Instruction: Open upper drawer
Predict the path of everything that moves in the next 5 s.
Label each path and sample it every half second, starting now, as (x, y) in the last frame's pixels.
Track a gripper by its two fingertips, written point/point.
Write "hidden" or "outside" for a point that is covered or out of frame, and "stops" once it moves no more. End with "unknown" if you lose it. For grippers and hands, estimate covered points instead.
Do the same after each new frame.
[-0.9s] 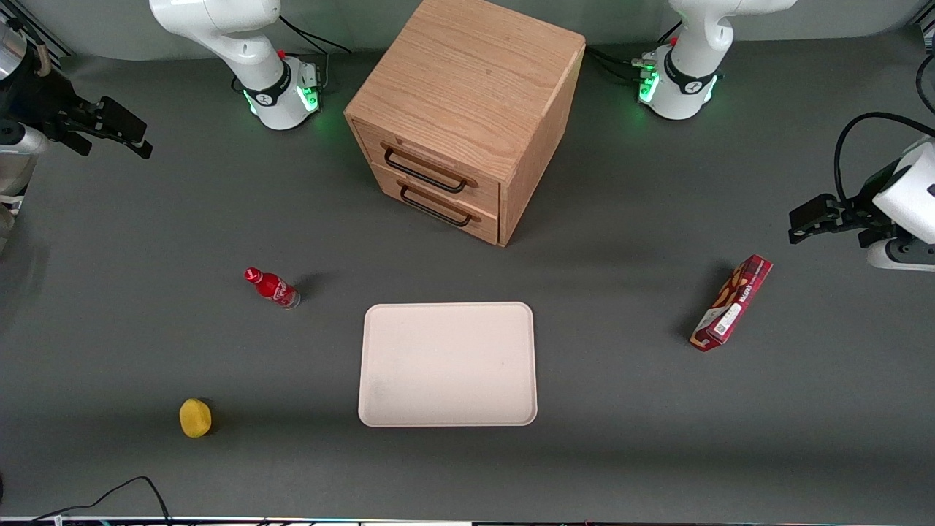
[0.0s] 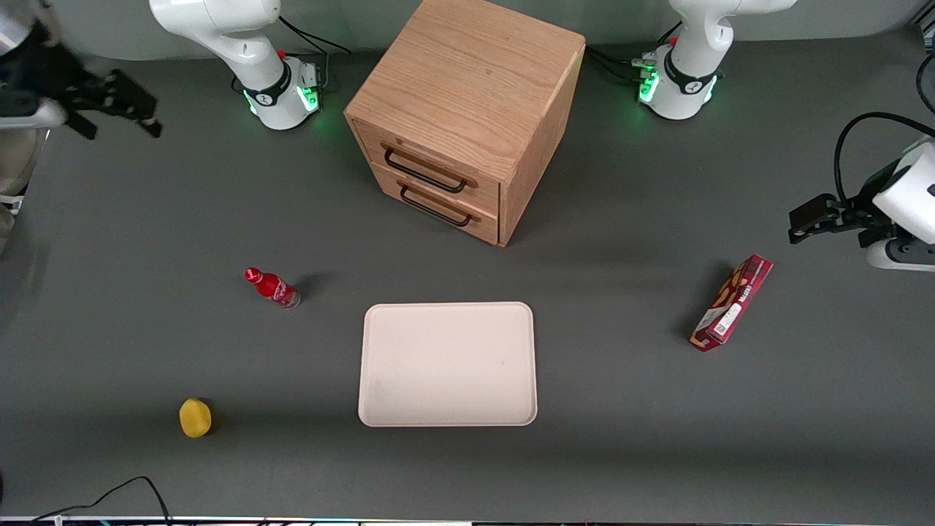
wooden upper drawer with black handle: (459, 117) (459, 117) (459, 117) (459, 117) (459, 117) (459, 117) (459, 117) (458, 118) (453, 127) (437, 152) (424, 174)
gripper: (99, 136)/(159, 134) (236, 136)/(290, 112) (321, 180)/(356, 136) (366, 201)/(395, 156) (392, 209)/(417, 166) (400, 218)/(423, 177) (407, 208)/(428, 168) (405, 211)/(426, 171) (400, 221)/(421, 183) (385, 255)/(408, 218) (369, 280)/(393, 244)

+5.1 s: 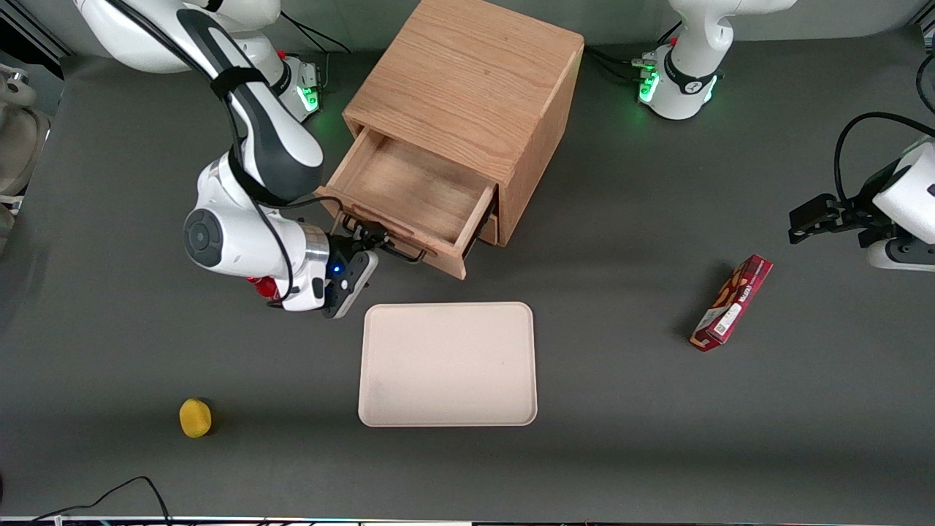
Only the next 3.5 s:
wooden upper drawer with black handle: (422, 177) (410, 198) (401, 213) (397, 221) stops
gripper: (367, 283)/(391, 246) (344, 304)/(369, 267) (333, 320)/(357, 283) (315, 316)/(339, 276) (234, 233)/(278, 191) (99, 153)/(158, 147) (118, 136)/(168, 137) unknown

